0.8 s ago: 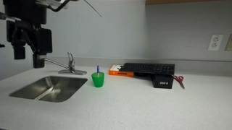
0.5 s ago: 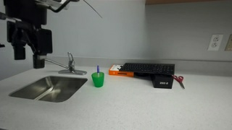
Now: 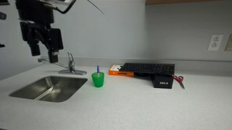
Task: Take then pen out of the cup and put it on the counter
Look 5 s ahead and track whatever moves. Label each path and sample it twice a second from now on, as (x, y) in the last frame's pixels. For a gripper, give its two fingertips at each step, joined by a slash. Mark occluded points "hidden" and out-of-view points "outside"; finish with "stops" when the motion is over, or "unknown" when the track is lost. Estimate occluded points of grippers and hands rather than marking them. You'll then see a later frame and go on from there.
gripper: (54, 62)/(38, 56) (84, 60)/(73, 54) (88, 59)/(78, 53) (95, 66)/(86, 61) (98, 69)/(90, 65) (101, 69)/(91, 66) (102, 68)/(91, 66) (102, 69)/(91, 67) (103, 68)/(91, 67) (102, 70)/(93, 69) (99, 69)/(97, 69)

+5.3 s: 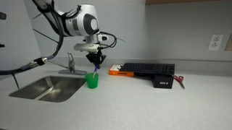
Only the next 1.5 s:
pen with blue cap: (94, 74) (94, 65) (103, 62) (110, 84)
gripper: (99, 68)/(97, 68) (98, 60)/(97, 60) (109, 55)/(108, 54) (117, 78)/(115, 78)

